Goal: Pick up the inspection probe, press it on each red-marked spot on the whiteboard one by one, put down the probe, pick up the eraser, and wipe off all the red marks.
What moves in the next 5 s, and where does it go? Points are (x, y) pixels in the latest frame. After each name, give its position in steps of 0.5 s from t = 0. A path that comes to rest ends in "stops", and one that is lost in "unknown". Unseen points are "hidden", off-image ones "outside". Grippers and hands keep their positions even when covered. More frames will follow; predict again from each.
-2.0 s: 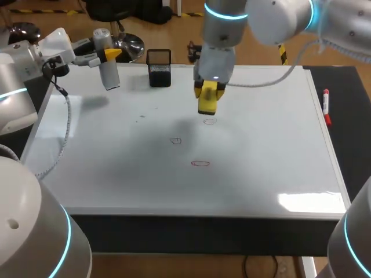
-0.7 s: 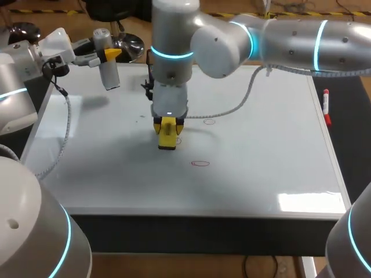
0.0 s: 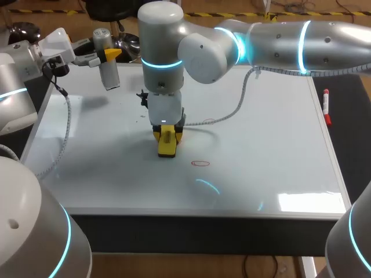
yellow whiteboard eraser: (168, 140) (173, 139) (187, 139) (187, 125) (196, 116) (178, 130) (170, 141) (174, 144) (183, 136) (192, 123) (214, 107)
robot's right gripper: (170, 139) (174, 140) (190, 139) (187, 126) (200, 112) (178, 128) (172, 142) (174, 144) (186, 140) (189, 124) (215, 104)

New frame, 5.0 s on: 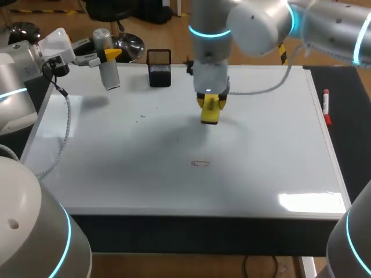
yellow whiteboard eraser: (212, 108) (245, 97) (266, 87) (279, 85) (282, 84) stops
gray cylindrical inspection probe: (107, 60) (107, 60) (107, 60) (107, 60) (107, 60) (110, 60) (147, 71) (183, 81) (205, 90) (212, 95) (211, 96)
robot's left gripper: (112, 43) (112, 43) (112, 43) (112, 43) (112, 43) (116, 44) (153, 56) (191, 68) (218, 80) (222, 84) (222, 86)
robot's right gripper: (213, 105) (247, 95) (268, 87) (283, 85) stops

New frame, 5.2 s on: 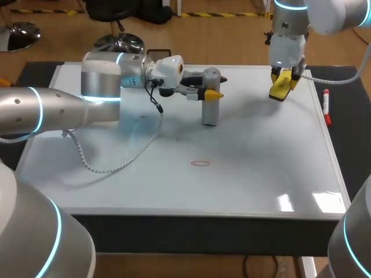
yellow whiteboard eraser: (282, 84) (282, 84) (282, 84) (282, 84) (282, 84) (282, 84) (282, 84) (255, 90) (228, 103) (210, 114) (199, 118)
gray cylindrical inspection probe: (211, 97) (210, 95) (188, 83) (166, 71) (139, 67) (123, 67) stops
robot's left gripper: (221, 86) (219, 84) (212, 71) (175, 58) (141, 53) (129, 53) stops
robot's right gripper: (285, 84) (285, 84) (285, 84) (285, 84) (285, 84) (285, 84) (285, 84) (257, 87) (224, 102) (210, 116) (198, 117)

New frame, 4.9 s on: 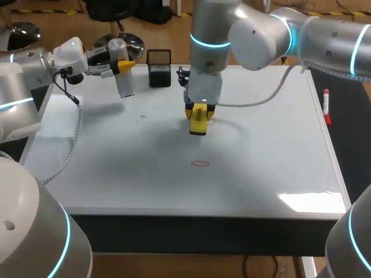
yellow whiteboard eraser: (199, 118) (197, 119) (201, 122) (208, 123) (221, 125) (220, 117) (210, 113) (202, 117) (213, 119) (227, 118) (245, 106)
robot's right gripper: (200, 117) (196, 118) (201, 122) (209, 124) (222, 125) (222, 118) (207, 112) (201, 117) (214, 120) (226, 119) (245, 104)

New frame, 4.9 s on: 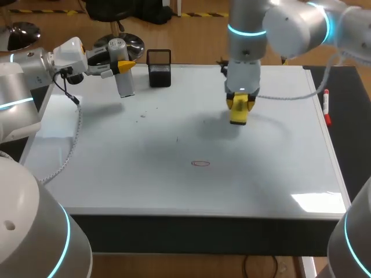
yellow whiteboard eraser: (240, 108) (263, 95) (277, 82) (273, 77) stops
gray cylindrical inspection probe: (122, 68) (122, 68) (122, 68) (122, 68) (122, 68) (133, 77) (160, 101) (189, 127) (197, 136) (198, 139) (198, 136)
robot's left gripper: (128, 54) (128, 54) (128, 54) (128, 54) (128, 54) (138, 62) (173, 93) (202, 119) (208, 127) stops
robot's right gripper: (241, 107) (264, 94) (278, 82) (275, 77) stops

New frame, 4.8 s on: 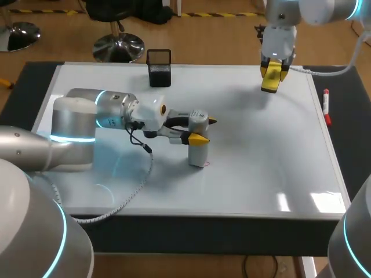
yellow whiteboard eraser: (272, 76) (272, 76) (272, 76) (272, 76) (272, 76) (272, 76) (262, 85) (240, 107) (218, 134) (200, 152) (190, 159)
gray cylindrical inspection probe: (198, 139) (198, 130) (169, 104) (145, 89) (126, 76) stops
robot's left gripper: (208, 129) (208, 121) (180, 94) (146, 73) (131, 63) stops
robot's right gripper: (274, 76) (274, 76) (274, 76) (274, 76) (274, 76) (274, 76) (265, 85) (239, 104) (217, 133) (199, 151) (187, 156)

